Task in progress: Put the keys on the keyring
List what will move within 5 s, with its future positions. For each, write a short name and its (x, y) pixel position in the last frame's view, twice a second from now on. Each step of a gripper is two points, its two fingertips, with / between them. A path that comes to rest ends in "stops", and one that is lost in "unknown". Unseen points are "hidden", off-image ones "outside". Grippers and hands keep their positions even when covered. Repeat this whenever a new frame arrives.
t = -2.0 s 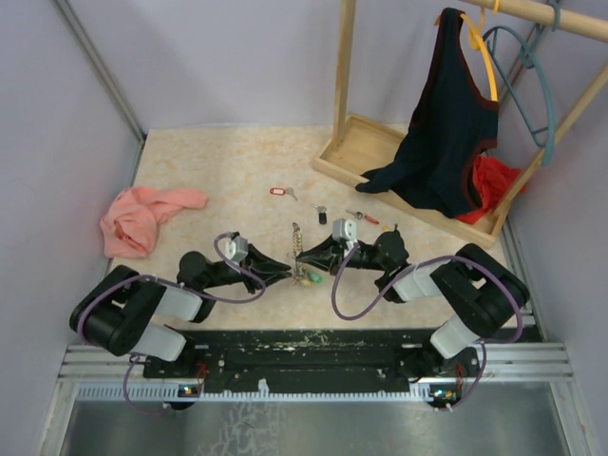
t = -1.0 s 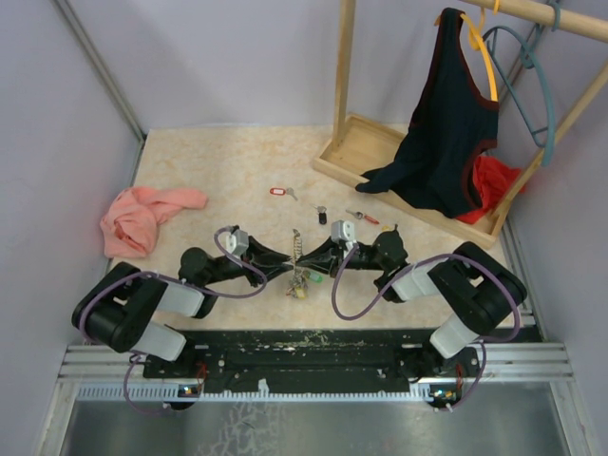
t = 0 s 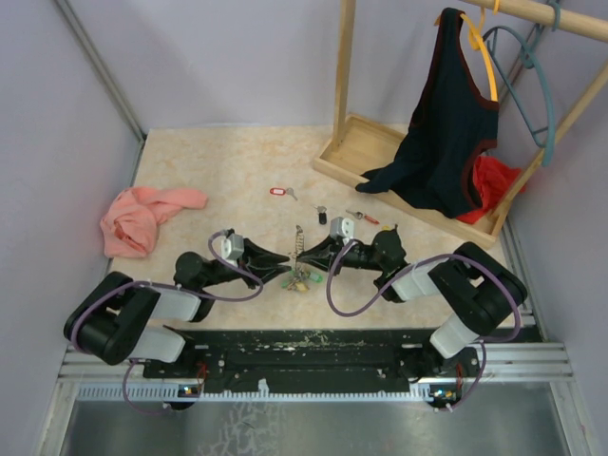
large keyring with tagged keys: (298, 262) (298, 264) (297, 265) (297, 265) (297, 265) (299, 274) (303, 282) stops
robot's left gripper: (289, 259)/(290, 265) (290, 254)/(292, 261) (293, 258)/(293, 261) (294, 260)/(294, 261) (292, 258)/(292, 258) (292, 258)/(292, 258) (297, 258)/(299, 262) (305, 272)/(308, 276) (305, 276)/(308, 279) (299, 270)/(302, 273) (288, 253)/(293, 261)
robot's right gripper: (297, 256)/(297, 255) (296, 259)/(296, 258) (296, 259)/(296, 258) (296, 259)/(296, 258) (296, 259)/(297, 256) (297, 264)/(298, 260) (310, 259)/(314, 254) (325, 281)/(329, 278) (320, 276)/(323, 274) (320, 273)/(321, 273) (315, 258)/(315, 257)

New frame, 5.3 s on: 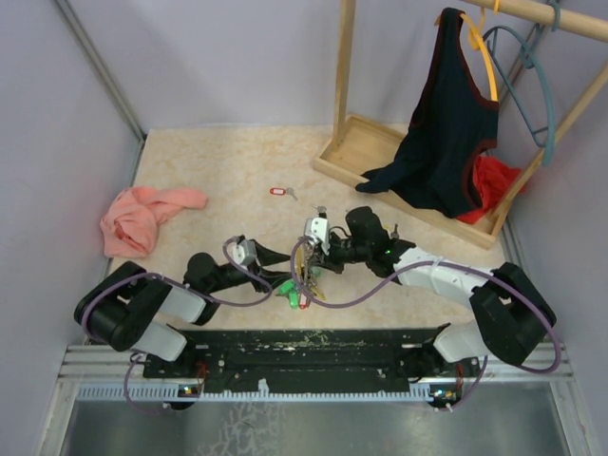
large keyring with tagged keys: (303, 275) (300, 274) (300, 275) (298, 276) (297, 278) (297, 278) (299, 278) (298, 277) (291, 271) (282, 266) (277, 266)
robot's left gripper: (292, 258)/(296, 273) (297, 257)/(300, 270) (300, 264)/(301, 267) (300, 267)/(300, 267) (298, 270)/(298, 270) (299, 271)/(299, 271) (299, 272)/(299, 272) (297, 272)/(297, 272) (290, 258)/(290, 258) (279, 249)/(279, 249) (275, 248)/(275, 248)
robot's right gripper: (308, 263)/(308, 262) (302, 261)/(302, 260) (301, 264)/(301, 263) (300, 264)/(301, 258) (307, 263)/(308, 253) (305, 269)/(307, 260) (307, 264)/(307, 263) (312, 261)/(314, 258) (315, 257)/(320, 251) (320, 242)/(331, 234) (316, 214)/(328, 208)

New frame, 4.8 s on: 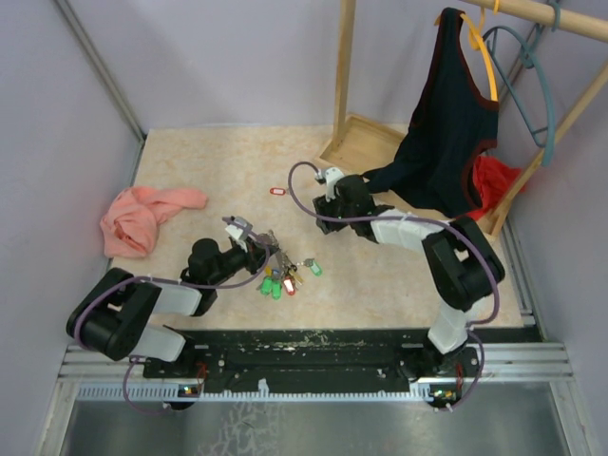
key with black tag: hidden (322, 215) (331, 234) (345, 271) (346, 272) (346, 272) (346, 272) (345, 270) (343, 268) (339, 263) (331, 256)
robot's right gripper: (318, 223)/(331, 216) (316, 215)/(328, 210) (326, 231)/(330, 229) (337, 265)/(347, 260) (334, 266)/(345, 260) (333, 264)/(343, 263) (338, 267)/(345, 267) (337, 266)/(343, 266) (340, 267)/(341, 267) (339, 254)/(339, 254) (331, 245)/(331, 244)

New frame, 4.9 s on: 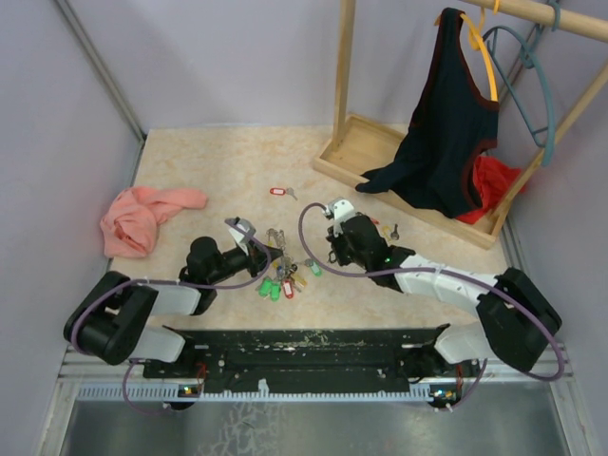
large keyring with tagged keys: (279, 266) (283, 266) (287, 272) stops
key with black tag: (333, 256) (318, 256) (309, 266) (302, 271) (300, 272) (300, 271) (301, 271) (301, 272) (300, 271) (305, 268) (325, 271)
robot's left gripper: (281, 251)/(281, 251) (283, 254)/(283, 254) (288, 265)/(288, 265) (290, 267)/(290, 267) (290, 267)/(290, 267) (290, 269)/(290, 269) (290, 269)/(290, 269) (290, 268)/(290, 268) (290, 269)/(290, 269) (290, 269)/(290, 269) (287, 263)/(287, 263)
robot's right gripper: (332, 245)/(333, 245) (317, 246)/(318, 246) (303, 258)/(303, 258) (298, 269)/(298, 268) (297, 264)/(297, 263) (296, 263)/(297, 262) (297, 264)/(297, 263) (297, 264)/(298, 263) (296, 264)/(296, 264) (295, 262)/(296, 261) (327, 263)/(327, 263)

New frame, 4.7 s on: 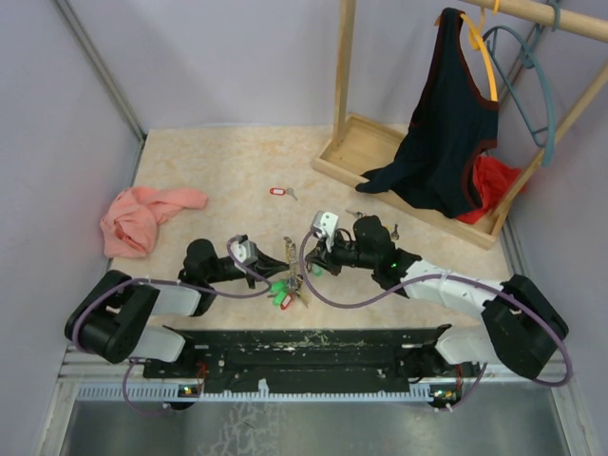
key with black tag: (309, 265) (339, 276) (346, 277) (344, 272) stops
robot's right gripper: (305, 257)/(306, 257) (340, 267)/(340, 267) (341, 257)/(342, 257) (337, 256)/(341, 255) (336, 260)/(344, 257) (340, 267)/(349, 265) (340, 268)/(346, 268) (343, 264)/(349, 262) (343, 259)/(349, 256) (343, 263)/(347, 261) (343, 266)/(347, 264)

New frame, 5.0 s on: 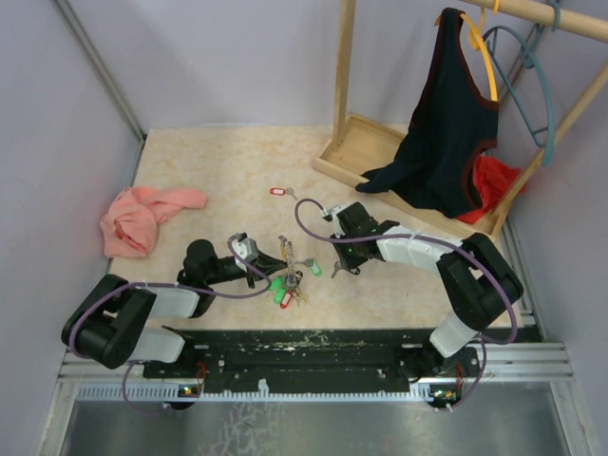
key with black tag: (346, 268) (346, 268) (345, 268) (344, 268) (339, 263) (330, 254) (336, 260) (345, 266) stops
robot's right gripper: (343, 266)/(347, 264) (342, 262)/(345, 260) (341, 264)/(344, 263) (343, 263)/(343, 263) (338, 258)/(339, 257) (332, 246)/(333, 246) (339, 253)/(339, 252) (345, 260)/(345, 259) stops

